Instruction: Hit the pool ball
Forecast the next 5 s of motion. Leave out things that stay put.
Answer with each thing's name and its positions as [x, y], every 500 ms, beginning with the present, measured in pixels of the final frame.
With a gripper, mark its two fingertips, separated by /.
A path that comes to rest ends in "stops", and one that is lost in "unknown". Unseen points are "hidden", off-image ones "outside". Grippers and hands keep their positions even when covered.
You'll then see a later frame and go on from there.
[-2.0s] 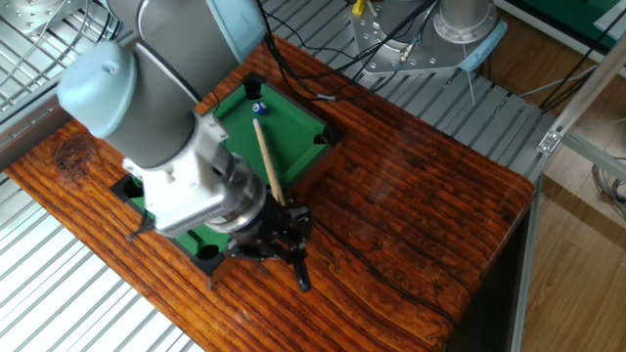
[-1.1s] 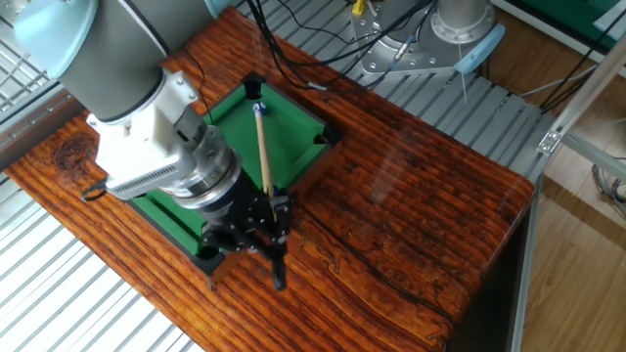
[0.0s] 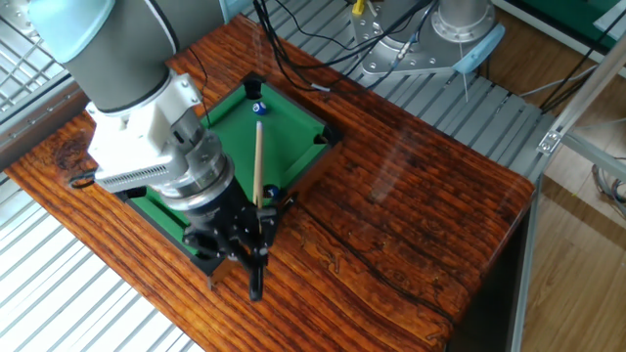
wooden cue stick with black handle: [257, 211] [258, 186] [259, 183] [255, 186] [251, 189] [251, 189] [257, 187] [272, 188] [282, 186] stops
gripper: [259, 263]/[259, 263] [260, 237]/[260, 237] [263, 231]/[262, 231] [260, 226]/[260, 226] [251, 233]/[251, 233] [247, 240]/[246, 240] [253, 235]/[252, 235] [270, 237]/[269, 237] [289, 231]/[288, 231] [293, 227]/[292, 227] [293, 226]/[292, 226]

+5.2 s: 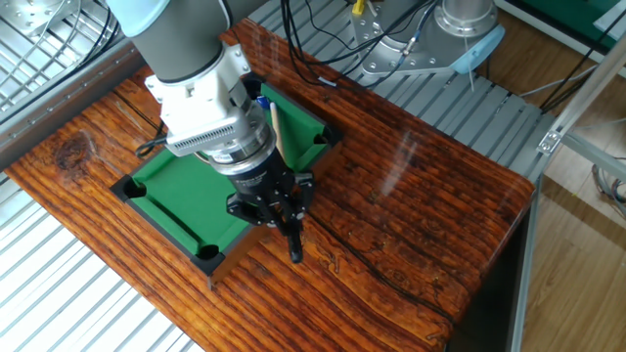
wooden cue stick with black handle: [285, 183] [277, 176] [278, 175] [260, 192] [237, 198] [222, 195] [209, 189] [211, 183] [213, 174] [215, 163] [205, 174]
blue pool ball: [262, 102] [252, 100] hidden [248, 102] [248, 102] [248, 102] [248, 102] [250, 99] [253, 96] [255, 94] hidden
gripper: [295, 226]/[295, 227] [287, 217]/[287, 217] [290, 216]/[290, 216] [266, 238]/[265, 238] [229, 245]/[228, 245] [206, 236]/[205, 236] [192, 235]/[191, 235] [187, 236]/[186, 236] [182, 233]/[182, 233] [191, 209]/[190, 209] [178, 217]/[177, 216]

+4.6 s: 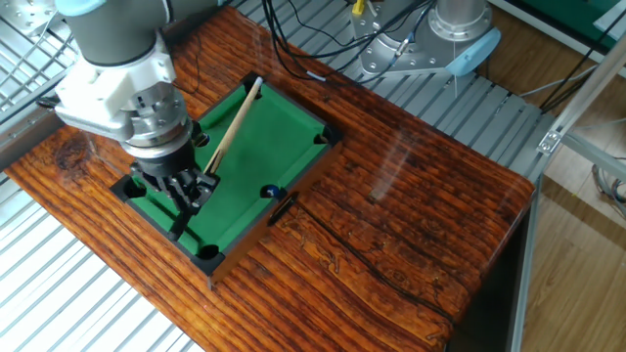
wooden cue stick with black handle: [216, 159] [202, 177] [189, 195] [185, 201] [183, 206] [181, 212] [175, 219] [172, 218] [153, 224] [124, 225] [103, 219]
gripper: [191, 209]/[190, 208] [177, 217]/[177, 217] [160, 236]/[159, 236] [150, 248]/[149, 247] [148, 249]/[147, 248] [148, 256]/[148, 256] [140, 264]/[139, 264] [142, 267]/[126, 260] [148, 272]/[111, 255] [152, 269]/[113, 252] [151, 259]/[112, 242]

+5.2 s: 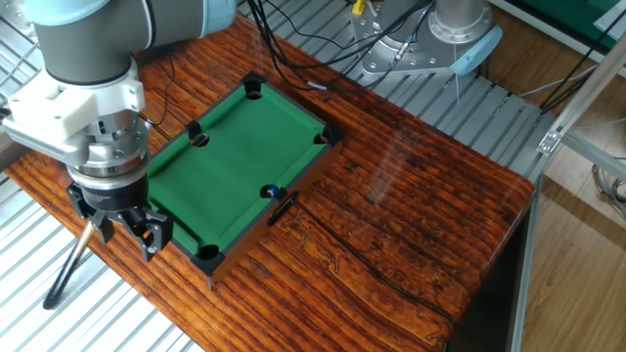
wooden cue stick with black handle: [97, 218] [91, 218] [70, 215] stops
gripper: [148, 255]/[112, 238] [132, 239]/[120, 233] [129, 217]/[129, 217] [132, 202]/[132, 202] [132, 197]/[131, 196] [131, 196]/[130, 196] [131, 197]/[131, 196] [132, 197]/[132, 197] stops

